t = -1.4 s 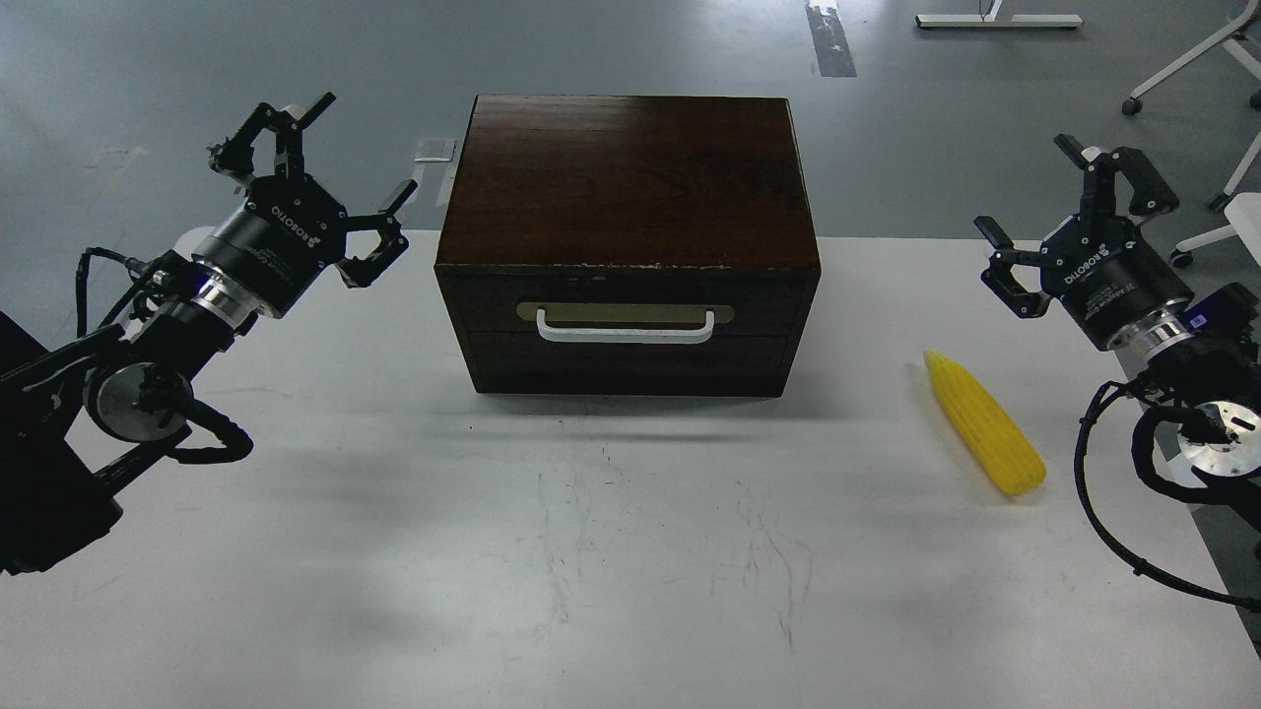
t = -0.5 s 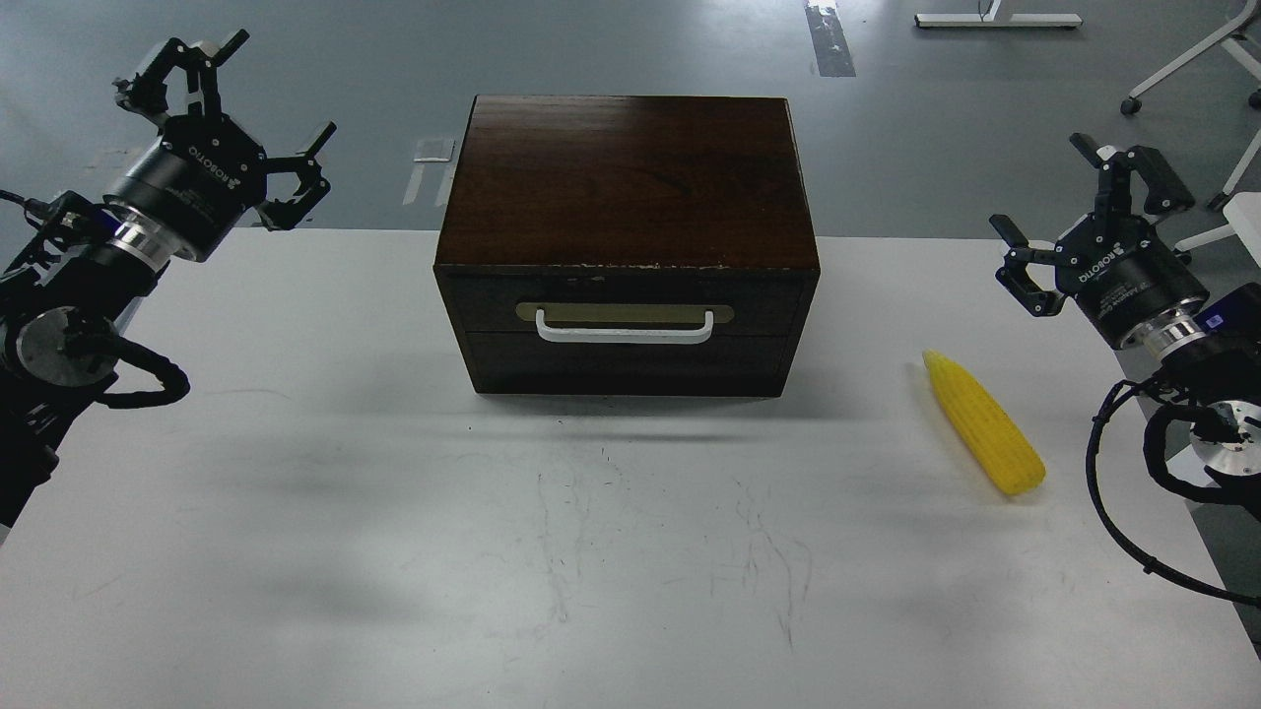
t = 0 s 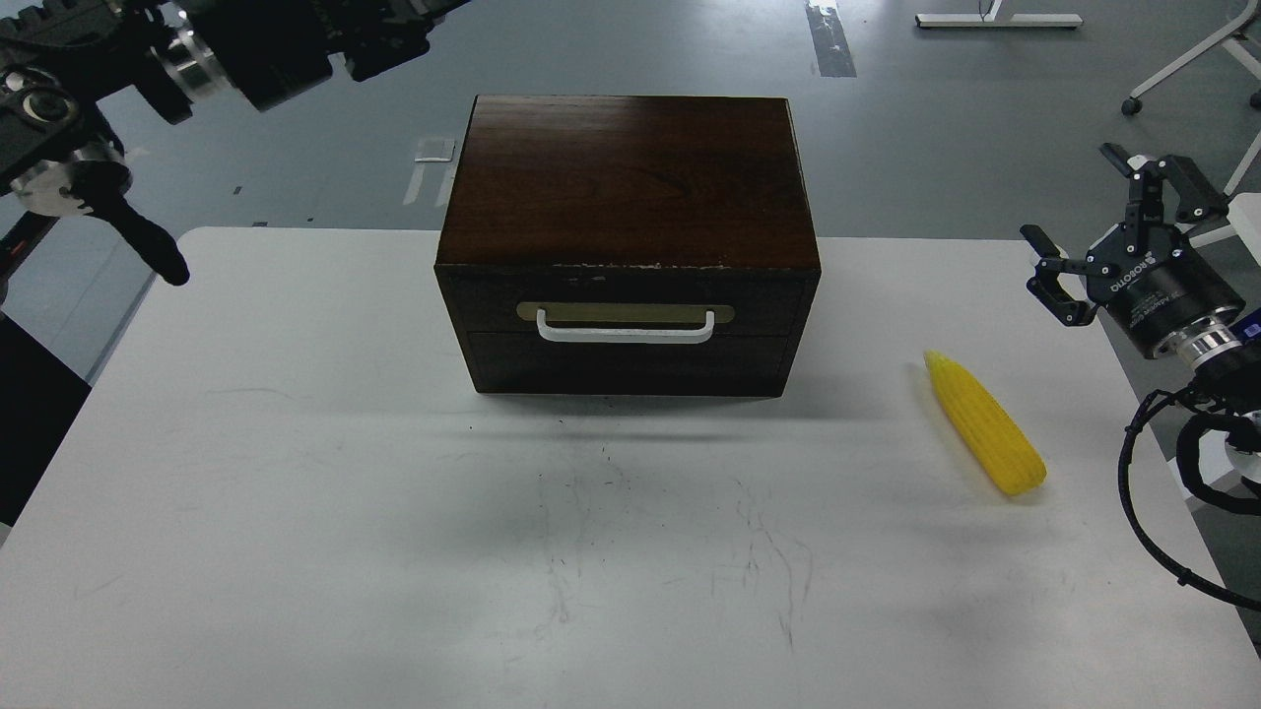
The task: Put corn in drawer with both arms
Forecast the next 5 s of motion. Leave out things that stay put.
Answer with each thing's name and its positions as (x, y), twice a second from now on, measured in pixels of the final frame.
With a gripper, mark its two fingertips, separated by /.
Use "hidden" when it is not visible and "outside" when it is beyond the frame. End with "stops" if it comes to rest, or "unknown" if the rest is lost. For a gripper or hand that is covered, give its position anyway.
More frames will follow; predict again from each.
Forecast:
dark wooden drawer with white handle: (627, 295) (627, 295) (627, 295) (627, 295) (627, 295) (627, 295) (627, 295) (627, 313) (627, 332) stops
robot's left gripper: outside (744, 212)/(694, 144) (701, 370)/(688, 277) (668, 380)/(660, 292) (646, 393)/(640, 307) (640, 403)/(633, 318) (647, 424)/(643, 338) (645, 457)/(649, 369) (675, 519)/(695, 423) (672, 524)/(693, 424) (854, 346)/(801, 282)

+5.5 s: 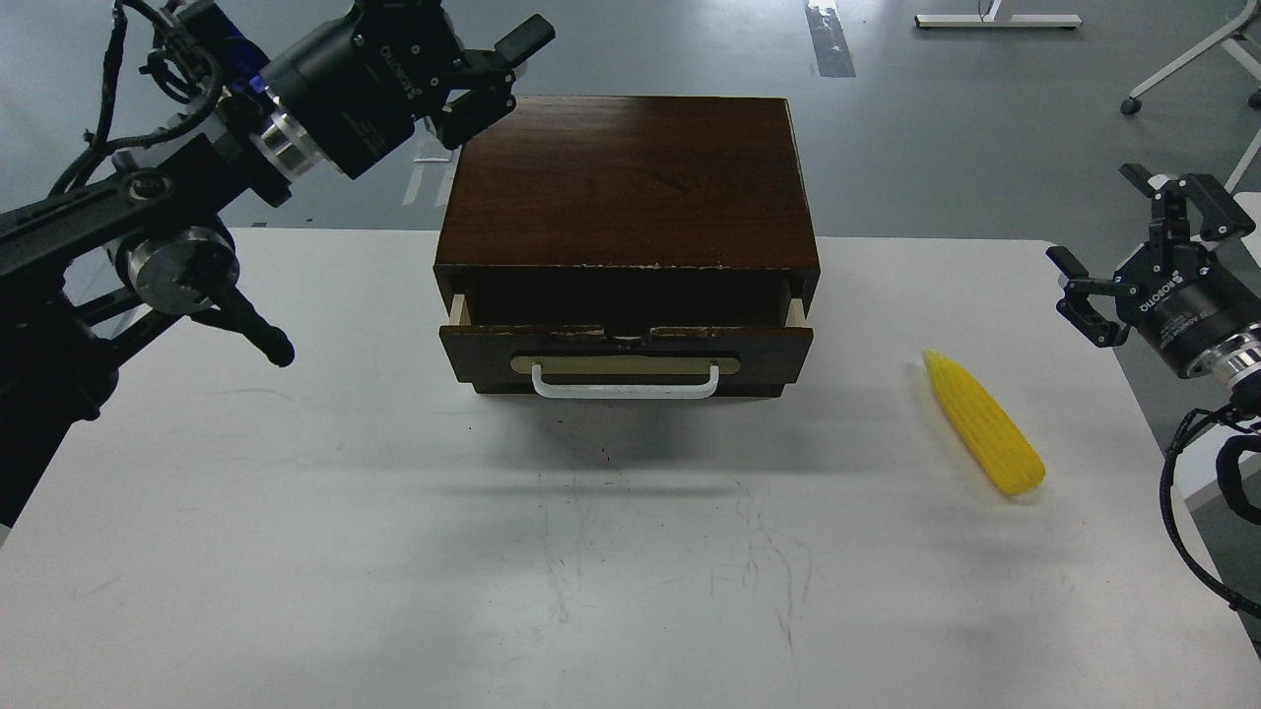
yellow corn cob: (985, 423) (985, 423) (985, 423) (985, 423) (987, 421) (943, 207) (753, 141) (636, 231) (607, 268) (613, 284) (622, 301)
robot's left gripper: outside/(553, 3) (346, 31)/(414, 123) (386, 39)/(455, 129) (402, 40)/(471, 130) (405, 40)/(474, 130) (419, 39)/(486, 132) (416, 33)/(484, 126) stops
robot's right gripper: (1133, 170)/(1059, 246) (1104, 185)/(1098, 255) (1023, 377)/(1083, 385) (982, 429)/(1035, 426) (995, 446)/(1003, 445) (972, 272)/(981, 270) (775, 170)/(783, 160) (672, 258)/(676, 245) (670, 293)/(672, 276) (678, 313)/(683, 275) (674, 326)/(682, 268)

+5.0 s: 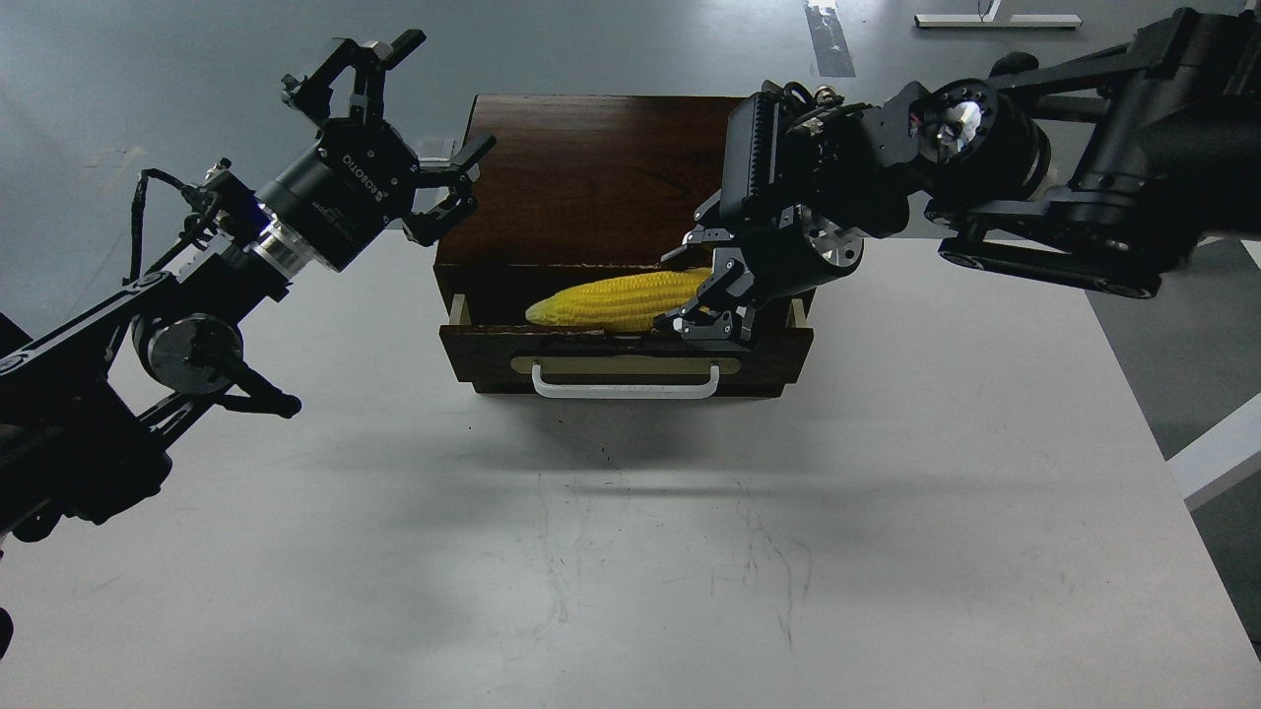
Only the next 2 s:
robot's left gripper: (410, 25)/(479, 120) (410, 25)/(480, 119) (415, 26)/(485, 120) (407, 46)/(478, 137) (419, 64)/(487, 152)
robot's right gripper: (674, 326)/(682, 268) (665, 315)/(678, 240) (702, 57)/(757, 73) (929, 47)/(895, 133) (949, 130)/(896, 207)

